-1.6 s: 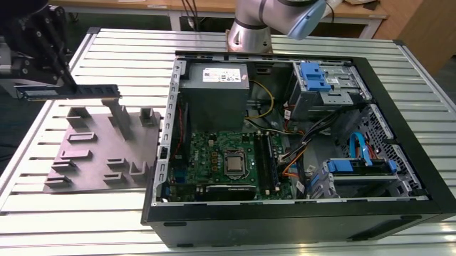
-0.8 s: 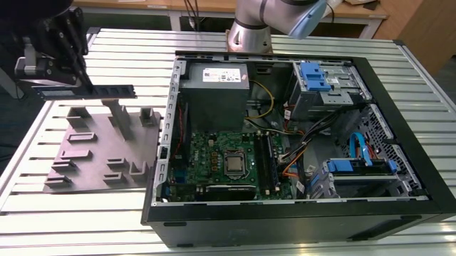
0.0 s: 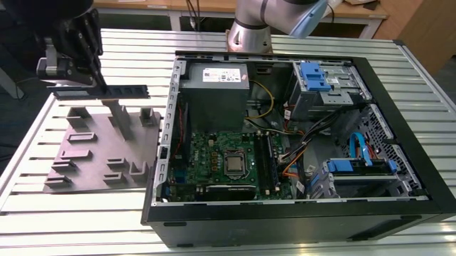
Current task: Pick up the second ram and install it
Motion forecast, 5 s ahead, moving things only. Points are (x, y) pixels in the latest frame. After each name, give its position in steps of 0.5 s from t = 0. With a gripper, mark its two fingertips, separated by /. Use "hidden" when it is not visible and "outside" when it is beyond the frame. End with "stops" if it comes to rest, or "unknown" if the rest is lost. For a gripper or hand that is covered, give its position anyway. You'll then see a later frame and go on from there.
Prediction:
blue RAM stick: (99, 92) (107, 92) (116, 92) (125, 92) (134, 93) (144, 93) (153, 93) (162, 93) (171, 93) (180, 93) (188, 94)
gripper: (100, 91)/(99, 93) (108, 91)/(107, 93) (116, 91)/(116, 93) (125, 91)/(125, 93) (135, 91)/(134, 93) (144, 91)/(144, 93) (153, 92)/(153, 93) (162, 92)/(162, 94) (171, 92)/(171, 94) (179, 92)/(179, 94) (187, 92)/(187, 94)

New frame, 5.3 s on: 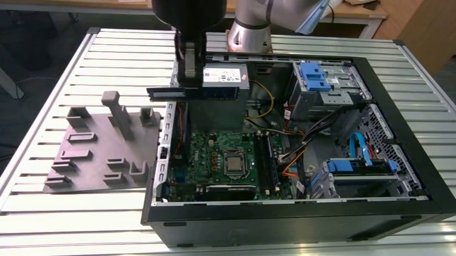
blue RAM stick: (193, 94) (203, 94) (212, 94) (221, 94) (231, 95) (237, 96) (242, 98) (248, 100) (252, 102) stops
gripper: (193, 92)/(193, 94) (203, 92)/(203, 94) (212, 93)/(212, 95) (221, 93)/(222, 95) (230, 93)/(231, 95) (239, 93)/(239, 95) (249, 94)/(249, 95) (252, 96)/(252, 98) (252, 101)/(252, 103) stops

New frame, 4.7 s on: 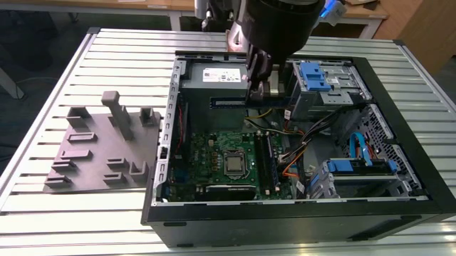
blue RAM stick: (252, 102) (252, 103) (252, 104) (252, 106) (251, 108) (251, 110) (251, 112) (251, 113) (250, 115) stops
gripper: (251, 101)/(251, 103) (251, 100)/(251, 102) (250, 103)/(250, 105) (250, 105)/(250, 107) (250, 107)/(250, 109) (249, 109)/(249, 111) (249, 111)/(249, 113) (249, 112)/(249, 114) (248, 114)/(249, 116) stops

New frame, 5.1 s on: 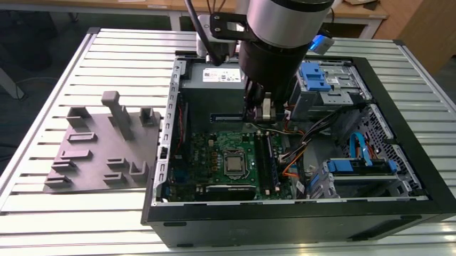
blue RAM stick: (249, 118) (249, 120) (249, 122) (249, 124) (249, 127) (248, 130) (251, 135) (252, 140) (253, 145) stops
gripper: (248, 117)/(248, 118) (248, 119)/(248, 121) (247, 121)/(248, 123) (247, 123)/(247, 125) (247, 125)/(247, 127) (247, 129)/(247, 131) (249, 133)/(249, 135) (250, 139)/(250, 141) (250, 144)/(250, 145) stops

